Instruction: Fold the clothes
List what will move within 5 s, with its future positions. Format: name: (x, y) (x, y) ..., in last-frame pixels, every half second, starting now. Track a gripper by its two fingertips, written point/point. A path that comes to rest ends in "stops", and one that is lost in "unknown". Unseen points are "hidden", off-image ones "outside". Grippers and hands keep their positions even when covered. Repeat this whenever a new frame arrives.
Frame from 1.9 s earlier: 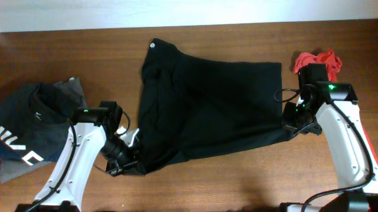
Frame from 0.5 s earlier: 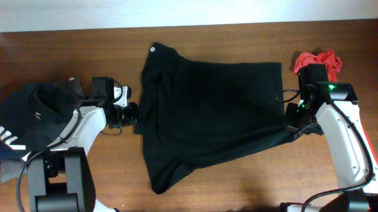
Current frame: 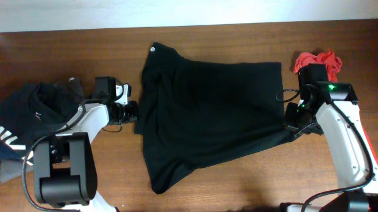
black t-shirt: (202, 112) (202, 112) (198, 111) (192, 106) (196, 108) (196, 108) (196, 106) (198, 102) stops
robot's left gripper: (130, 115)/(139, 113) (138, 113)/(138, 113) (121, 117)/(121, 117) (106, 113)/(106, 113) (102, 102)/(107, 100) (135, 87)/(135, 87) (147, 85)/(147, 85) (143, 82)/(160, 85) (154, 79)/(154, 79) (154, 80)/(154, 80) (160, 75)/(160, 75)
robot's right gripper: (297, 128)/(298, 128) (297, 127)/(298, 127) (296, 127)/(298, 127) (294, 131)/(297, 132) (283, 113)/(284, 113) (258, 97)/(258, 97) (253, 80)/(253, 80) (265, 69)/(265, 69) (261, 80)/(261, 80) (255, 79)/(255, 79) (251, 65)/(251, 65)

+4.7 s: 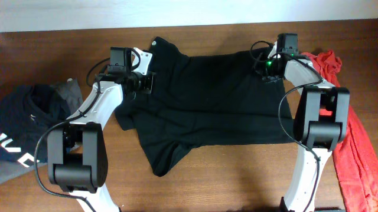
black t-shirt: (198, 102) (197, 99) (195, 95) (194, 91) (194, 91) (194, 91) (194, 91) (194, 91) (193, 92) (191, 94) (191, 96)
robot's left gripper: (154, 78)/(154, 78) (165, 79)/(165, 79) (161, 73)/(161, 73) (154, 54)/(154, 54) (134, 38)/(141, 39) (94, 44)/(109, 46) (84, 81)/(103, 81) (128, 151)/(144, 148) (140, 161)/(144, 160) (129, 171)/(129, 171) (118, 169)/(118, 169)
robot's right gripper: (253, 69)/(253, 70) (250, 65)/(250, 65) (257, 46)/(257, 46) (249, 57)/(249, 57) (256, 67)/(261, 68) (268, 65)/(280, 67) (273, 86)/(292, 88) (258, 124)/(276, 128) (266, 125)/(284, 131) (265, 127)/(285, 135) (262, 141)/(275, 148)

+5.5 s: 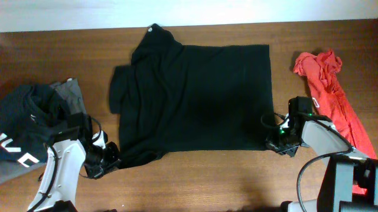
black t-shirt: (191, 97) (191, 100) (192, 93) (193, 90) (193, 89) (193, 88) (193, 88) (193, 88) (193, 88) (193, 90) (194, 94)
robot's left gripper: (117, 168)/(117, 168) (113, 161)/(113, 161) (102, 130)/(102, 130) (101, 90)/(101, 90) (112, 86)/(112, 86) (111, 82)/(128, 81) (105, 108)/(122, 105) (121, 113)/(121, 113) (120, 110)/(120, 110) (112, 111)/(112, 111) (101, 112)/(106, 111)
robot's right gripper: (266, 146)/(269, 147) (271, 154)/(271, 154) (275, 139)/(275, 139) (269, 118)/(270, 118) (270, 101)/(271, 102) (269, 101)/(272, 102) (275, 118)/(285, 125) (275, 122)/(285, 129) (268, 124)/(272, 127) (278, 131)/(278, 131) (279, 132)/(281, 134)

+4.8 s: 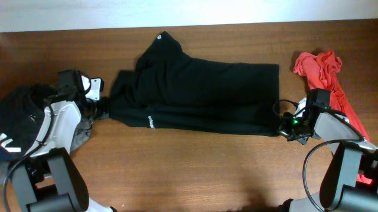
robot's left gripper: (105, 111)/(105, 111) (97, 116)/(106, 114) (111, 105)/(118, 105) (146, 109)/(156, 111) (153, 101)/(153, 101) (146, 108)/(159, 111) (153, 111)/(153, 111) (156, 85)/(156, 85) (151, 106)/(162, 109) (151, 111)/(159, 113) (157, 100)/(157, 100)
robot's right gripper: (280, 132)/(280, 132) (278, 132)/(287, 137) (280, 124)/(293, 131) stops

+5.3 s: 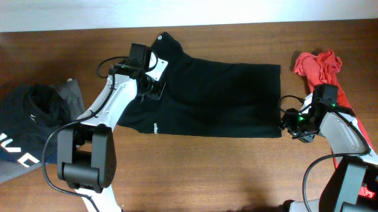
robot's left gripper: (160, 89)/(160, 89) (167, 88)/(168, 89) (159, 94)/(164, 96) (147, 99)/(147, 99) (150, 84)/(150, 84) (147, 87)/(147, 87) (150, 87)/(150, 87) (149, 84)/(149, 84) (147, 93)/(147, 93) (150, 89)/(150, 89) (146, 85)/(149, 86)

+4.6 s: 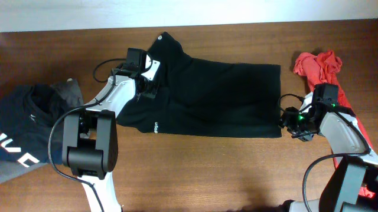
robot's left gripper: (151, 87)/(151, 87) (141, 86)/(149, 89) (107, 107)/(122, 106) (122, 116)/(127, 116) (113, 120)/(113, 120) (110, 119)/(115, 119) (110, 120)/(115, 119) (110, 121)/(115, 120) (108, 118)/(108, 117) (99, 118)/(110, 117) (105, 68)/(121, 68)
robot's right gripper: (278, 122)/(290, 131) (277, 123)/(290, 132) (277, 119)/(295, 130) (279, 119)/(297, 130) (279, 117)/(297, 127) (271, 129)/(284, 135) (268, 132)/(277, 137) (270, 137)/(270, 138) (275, 139)/(275, 139) (274, 136)/(280, 140) (279, 102)/(290, 109)

